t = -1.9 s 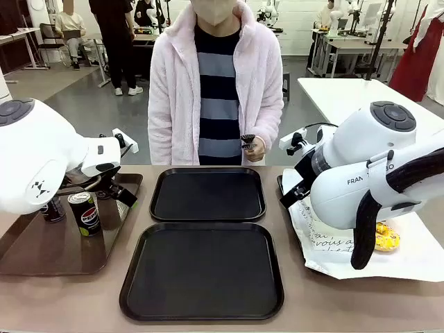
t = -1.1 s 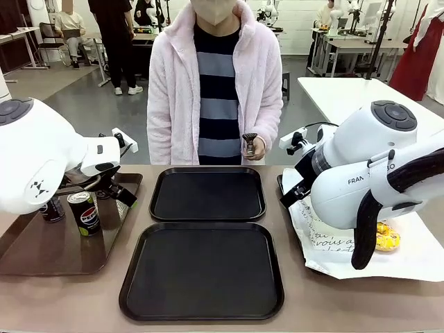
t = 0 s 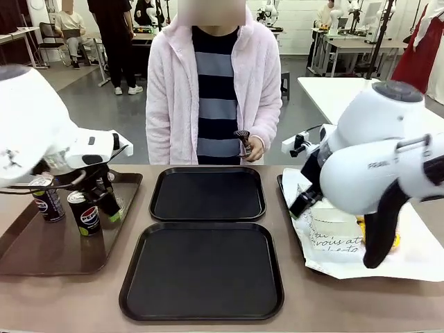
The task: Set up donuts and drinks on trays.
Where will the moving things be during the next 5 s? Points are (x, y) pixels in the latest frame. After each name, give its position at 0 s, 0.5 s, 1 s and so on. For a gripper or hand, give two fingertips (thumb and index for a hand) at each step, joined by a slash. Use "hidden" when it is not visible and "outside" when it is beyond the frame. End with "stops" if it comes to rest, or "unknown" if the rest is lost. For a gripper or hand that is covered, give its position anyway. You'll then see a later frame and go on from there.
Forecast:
dark sprinkled donut: hidden (354, 191) (354, 191) (354, 191) (354, 191) (354, 191) (354, 191) (354, 191) (354, 191) (351, 181) (340, 148)
metal tongs: (244, 144) (243, 144) (243, 144) (241, 145) (241, 145) (242, 144) (261, 141) (320, 141) (365, 162) (366, 161) (335, 151)
hand on the left: outside outside outside outside outside outside outside outside outside (168, 165)/(163, 171) (232, 163)/(234, 172)
hand on the right: (248, 142)/(243, 157) (247, 142)/(241, 158) (248, 142)/(242, 158) (246, 143)/(241, 159) (247, 143)/(241, 159) (248, 143)/(243, 159) (269, 140)/(269, 155) (323, 137)/(335, 148) (361, 151)/(378, 160) (360, 153)/(375, 161) (327, 147)/(334, 155)
robot's left gripper: (114, 218)/(92, 200) (57, 234)/(37, 209) (55, 235)/(36, 210) (48, 187)/(34, 194) (0, 155)/outside outside outside outside outside outside outside
robot's right gripper: (318, 201)/(295, 218) (387, 223)/(363, 247) (386, 223)/(362, 247) (399, 227)/(390, 222) outside outside outside stops

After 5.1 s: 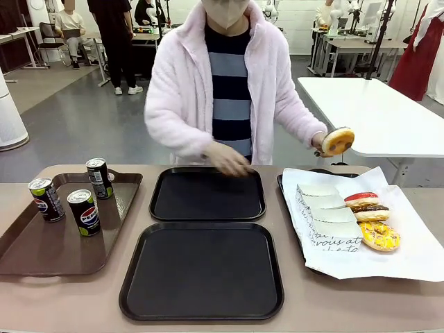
dark sprinkled donut: (338, 141) (324, 131) (285, 131) (215, 145) (212, 163) (234, 190) (236, 194) stops
white printed paper holder: (318, 195) (297, 183) (228, 171) (205, 165) (214, 173) (236, 198) (237, 202) stops
metal tongs: (327, 148) (315, 142) (291, 139) (240, 142) (242, 140) (261, 134) (251, 134) (245, 134) (248, 134) (294, 147) (368, 173)
hand on the left: (248, 163)/(252, 172) (267, 164)/(270, 178) (216, 158)/(216, 170) (191, 151)/(194, 164) (199, 157)/(201, 170) (214, 181)/(216, 193) (186, 162)/(185, 170) (169, 163)/(164, 168) outside outside outside
hand on the right: (318, 145)/(325, 154) (307, 141)/(313, 151) (295, 139)/(296, 151) (253, 140)/(255, 148) (252, 139)/(252, 149) (264, 136)/(266, 149) (255, 137)/(254, 152) (248, 136)/(246, 152) (252, 135)/(253, 150) (296, 144)/(306, 155) (356, 165)/(374, 169)
robot's left gripper: outside outside (37, 164)/outside (74, 172)/(35, 172) (74, 171)/(35, 171) (78, 182)/(40, 183) (95, 193)/(57, 194) (99, 198)/(62, 200) (98, 202)/(62, 204) (100, 207)/(64, 209) (92, 211)/(78, 212)

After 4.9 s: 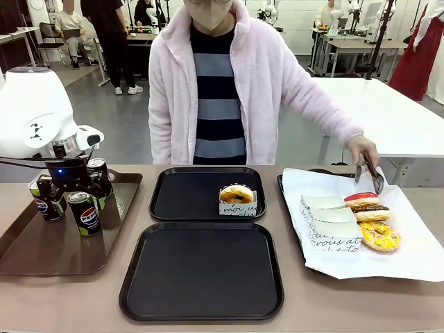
black Pepsi can: (85, 213) (83, 214) (72, 208) (53, 183) (56, 181) (87, 169) (128, 163) (152, 166) (146, 172) (106, 186) (115, 184)
red glazed donut: (362, 201) (360, 199) (351, 169) (331, 140) (319, 132) (286, 122) (225, 124) (199, 137) (226, 164) (235, 173) (236, 173)
white printed paper holder: (324, 207) (323, 207) (323, 207) (321, 204) (312, 189) (248, 163) (200, 149) (199, 148) (227, 172) (234, 180) (234, 180)
metal tongs: (368, 172) (365, 175) (348, 162) (320, 145) (311, 140) (289, 131) (245, 129) (226, 130) (262, 122) (267, 121) (254, 122)
hand on the left: outside (167, 162)/(163, 167) (192, 148)/(189, 154) (256, 148)/(255, 157) (283, 163)/(284, 178) (233, 151)/(236, 165) (185, 137)/(187, 147) (183, 139)/(185, 149) (211, 164)/(214, 172) (202, 154)/(201, 160) (164, 164)/(160, 168)
hand on the right: (357, 164)/(375, 168) (356, 169)/(373, 172) (340, 157)/(353, 162) (311, 142)/(317, 151) (303, 138)/(309, 149) (288, 132)/(290, 144) (256, 129)/(255, 139) (239, 129)/(238, 137) (267, 126)/(263, 137) (269, 125)/(265, 139) (256, 126)/(253, 141)
robot's left gripper: (96, 210)/(72, 211) (91, 212)/(77, 213) (85, 206)/(62, 207) (66, 176)/(39, 178) (67, 178)/(40, 180) (105, 167)/(80, 167) (143, 160)/(121, 160) (164, 163)/(144, 163) (164, 171)/(144, 170) (113, 187)/(92, 184) (127, 182)/(106, 180)

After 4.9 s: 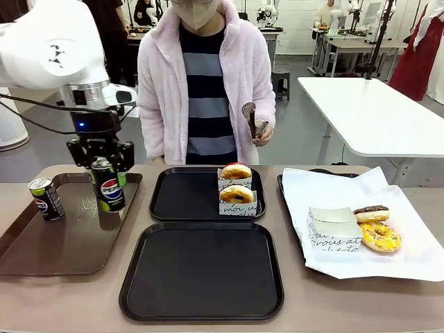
black Pepsi can: (108, 185) (144, 177) (166, 177) (165, 187) stops
chocolate glazed donut: (371, 214) (371, 214) (371, 214) (371, 214) (371, 214) (371, 214) (359, 184) (313, 151) (307, 143) (310, 138) (307, 132)
white printed paper holder: (332, 221) (332, 221) (332, 221) (332, 221) (332, 221) (332, 221) (332, 221) (332, 221) (332, 221) (325, 215) (301, 199)
metal tongs: (255, 122) (253, 121) (276, 131) (331, 153) (358, 168) (384, 183) (368, 169) (312, 156) (302, 152) (303, 148) (301, 143)
hand on the left: (164, 164)/(160, 168) outside outside outside outside outside outside (175, 161)/(171, 165) (221, 127)/(218, 132) (268, 162)/(264, 171) (288, 181)/(283, 193)
hand on the right: (257, 126)/(253, 142) (255, 126)/(252, 141) (275, 132)/(278, 145) (322, 148)/(337, 155) (352, 160)/(367, 168) (382, 173)/(398, 180) (364, 161)/(378, 164) (305, 151)/(312, 160) (295, 149)/(300, 160) (295, 146)/(300, 157) (293, 144)/(297, 155)
robot's left gripper: (119, 186)/(98, 183) (166, 166)/(147, 166) (178, 177)/(160, 176) (175, 186)/(157, 184) (179, 182)/(154, 179) (175, 166)/(144, 163) (160, 171)/(126, 169) (157, 173)/(123, 171) (142, 165)/(107, 164) (82, 152)/(46, 156) (58, 150)/(22, 157)

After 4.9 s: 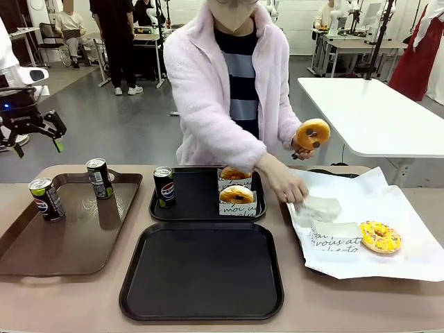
black Pepsi can: (46, 200) (46, 200) (46, 200) (46, 200) (46, 200) (46, 200) (46, 200) (46, 200) (45, 201) (41, 200) (24, 192)
chocolate glazed donut: (313, 134) (285, 125) (227, 121) (228, 145) (230, 170) (234, 205) (250, 278) stops
white printed paper holder: (319, 210) (228, 155) (202, 149) (212, 170) (223, 191) (234, 221) (250, 285) stops
metal tongs: (304, 145) (288, 137) (247, 128) (264, 129) (282, 129) (296, 130) (298, 132) (277, 136) (264, 133) (254, 132) (258, 134)
hand on the left: (306, 190)/(301, 202) (215, 144)/(213, 156) (188, 134)/(189, 145) (196, 155)/(196, 168) (204, 176)/(203, 190) (213, 204)/(213, 222) (230, 266)/(234, 289) (198, 150)/(198, 162) (184, 146)/(182, 153) (173, 143)/(169, 146) (183, 141)/(178, 144)
hand on the right: (295, 144)/(300, 155) (285, 141)/(284, 152) (259, 129)/(257, 140) (268, 130)/(267, 142) (276, 131)/(276, 143) (283, 132)/(283, 144) (285, 130)/(284, 143) (271, 137)/(268, 150) (259, 135)/(255, 148) (249, 134)/(246, 147) (253, 135)/(250, 147)
robot's left gripper: (60, 151)/(24, 157) (59, 151)/(22, 157) (58, 153)/(23, 158) (56, 169)/(22, 171) (55, 181)/(21, 182) (59, 185)/(26, 186) (61, 193)/(29, 194) (61, 194)/(29, 194) (50, 198)/(41, 198) (49, 198)/(39, 198) (33, 185)/(11, 186)

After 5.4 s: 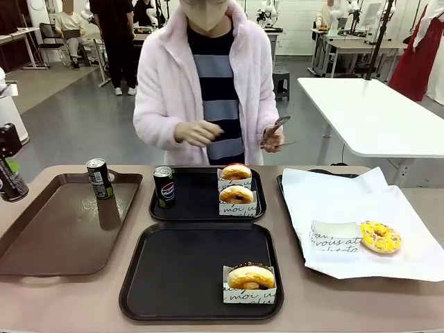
black Pepsi can: (8, 178) (10, 180) (32, 180) (75, 182) (106, 191) (137, 199) (156, 210) (159, 223) (166, 234) (131, 242) (103, 248)
yellow sprinkled donut: (380, 237) (380, 237) (380, 237) (362, 221) (316, 179) (270, 137) (235, 118) (227, 143) (235, 180) (238, 210) (239, 234)
white printed paper holder: (336, 237) (336, 237) (315, 208) (278, 163) (258, 155) (238, 147) (225, 142) (228, 157) (239, 196) (240, 221) (241, 242)
metal tongs: (276, 135) (291, 135) (314, 152) (328, 167) (305, 147) (281, 126) (264, 116) (266, 117) (282, 108) (283, 113) (284, 117)
hand on the left: (222, 131)/(215, 138) (301, 204)/(295, 217) (301, 204)/(296, 220) (262, 159)/(261, 173) (243, 152)/(243, 164) (224, 144)/(224, 156) (211, 139)/(212, 149) (211, 149)/(213, 162) (218, 177)/(221, 197) (213, 162)/(213, 175) (210, 151)/(207, 157)
hand on the right: (268, 133)/(266, 144) (278, 132)/(277, 143) (296, 145)/(303, 155) (313, 159)/(327, 169) (302, 143)/(310, 153) (292, 127)/(293, 137) (281, 116)/(278, 127) (279, 115)/(277, 127) (293, 118)/(290, 129) (288, 123)/(284, 135) (284, 128)/(280, 139)
robot's left gripper: (14, 170)/outside (15, 172)/outside (39, 172)/(16, 170) (98, 185)/(78, 177) (133, 196)/(116, 185) (160, 204)/(144, 192) (165, 208)/(149, 196) (168, 224)/(153, 214) (175, 234)/(161, 224) (131, 247)/(120, 233) (114, 250)/(103, 234)

